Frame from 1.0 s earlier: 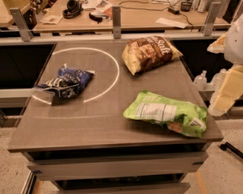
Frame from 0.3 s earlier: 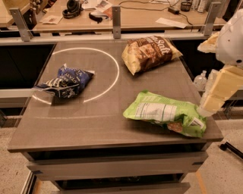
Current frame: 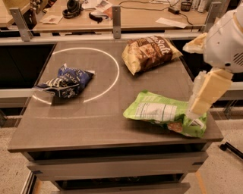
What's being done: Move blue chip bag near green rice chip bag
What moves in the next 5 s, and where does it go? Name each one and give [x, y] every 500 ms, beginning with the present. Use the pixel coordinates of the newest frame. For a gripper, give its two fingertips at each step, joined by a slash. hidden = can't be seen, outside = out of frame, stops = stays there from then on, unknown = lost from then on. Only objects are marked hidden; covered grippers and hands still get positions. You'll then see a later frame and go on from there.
robot gripper: [183, 48]/[190, 116] [162, 42]/[177, 110] [140, 32]/[164, 101] [116, 29]/[145, 99] [96, 33]/[128, 106] [78, 30]/[111, 101] [70, 28]/[106, 99] [66, 19]/[99, 94] [62, 16]/[93, 88] [61, 25]/[90, 90] [60, 33]/[87, 91]

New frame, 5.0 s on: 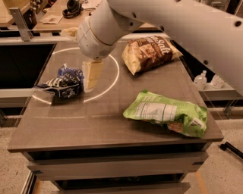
blue chip bag: [66, 82] [66, 82] [66, 82] [66, 82] [66, 82] [66, 82] [66, 82] [65, 82] [64, 81] [71, 78] [90, 73]
robot gripper: [60, 33]/[87, 91] [58, 35]/[84, 90] [58, 37]/[84, 91] [56, 42]/[83, 93] [54, 46]/[81, 96] [53, 51]/[79, 98] [51, 58]/[75, 97] [56, 72]/[69, 90] [58, 77]/[66, 86] [65, 75]/[71, 83] [84, 69]/[88, 76]

